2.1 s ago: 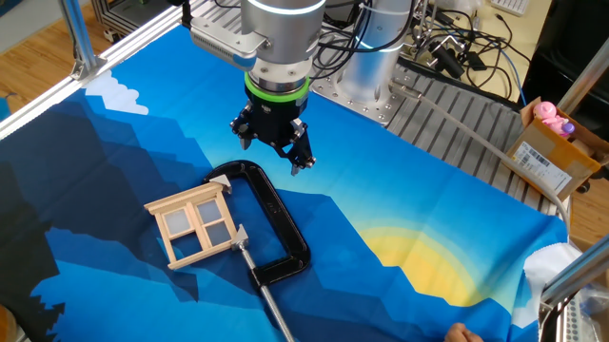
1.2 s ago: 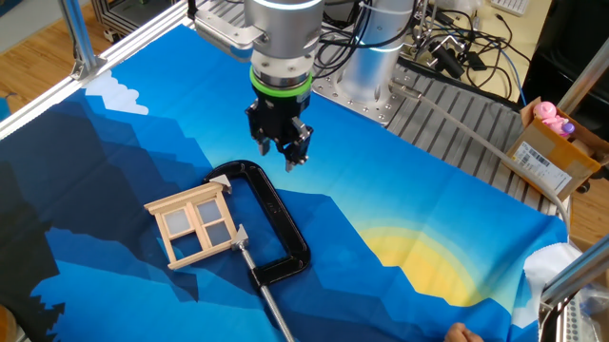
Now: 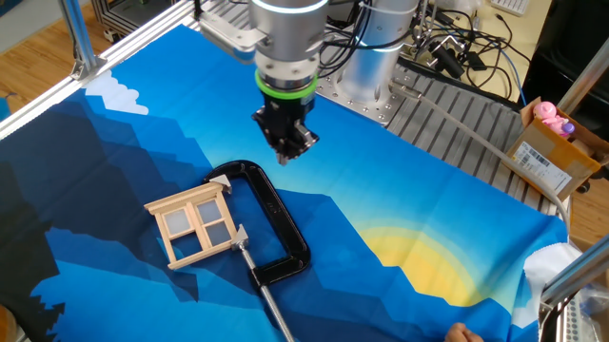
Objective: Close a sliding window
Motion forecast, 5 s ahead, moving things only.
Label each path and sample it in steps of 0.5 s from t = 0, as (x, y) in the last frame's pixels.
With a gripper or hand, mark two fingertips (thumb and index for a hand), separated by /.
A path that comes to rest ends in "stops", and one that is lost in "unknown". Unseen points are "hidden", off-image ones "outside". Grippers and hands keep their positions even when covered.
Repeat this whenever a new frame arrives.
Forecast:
gripper: (286, 162)/(286, 162) (290, 164)/(290, 164) (252, 181)/(252, 181) (224, 183)/(224, 183) (203, 188)/(203, 188) (194, 186)/(194, 186) (188, 187)/(188, 187) stops

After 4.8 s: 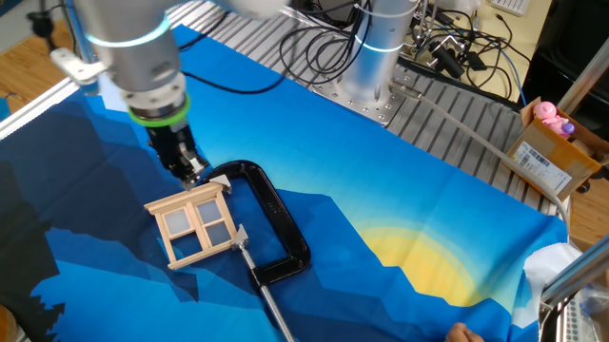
gripper: (189, 188)/(189, 188) (184, 197)/(184, 197) (184, 208)/(184, 208) (179, 219)/(179, 219) (180, 225)/(180, 225) stops

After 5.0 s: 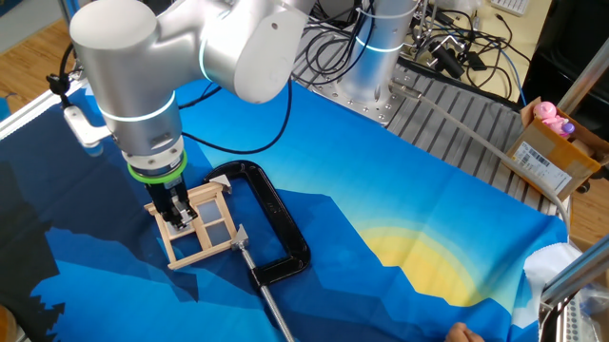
human hand: (447, 339)/(457, 325) (392, 337)/(434, 329) outside outside outside outside outside outside outside outside outside
gripper: (181, 230)/(181, 230) (182, 231)/(182, 231) (184, 235)/(184, 235) (185, 236)/(185, 236) (185, 238)/(185, 238) (189, 243)/(189, 243) (186, 243)/(186, 243) (185, 233)/(185, 233) stops

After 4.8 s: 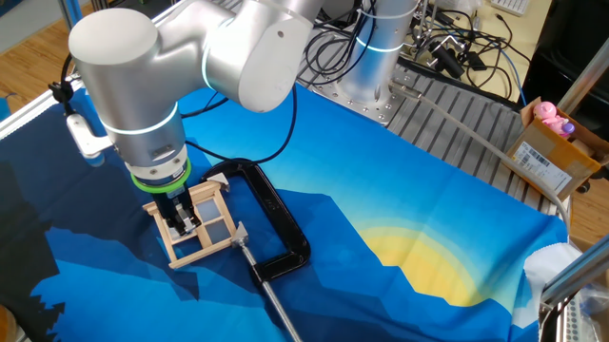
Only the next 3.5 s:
sliding window pane: (180, 227) (181, 229) (182, 231) (183, 234) (186, 239) stops
gripper: (186, 235)/(186, 235) (186, 235)/(186, 235) (187, 237)/(187, 237) (190, 239)/(190, 239) (193, 243)/(193, 243) (200, 250)/(200, 250) (200, 242)/(200, 242) (197, 230)/(197, 230)

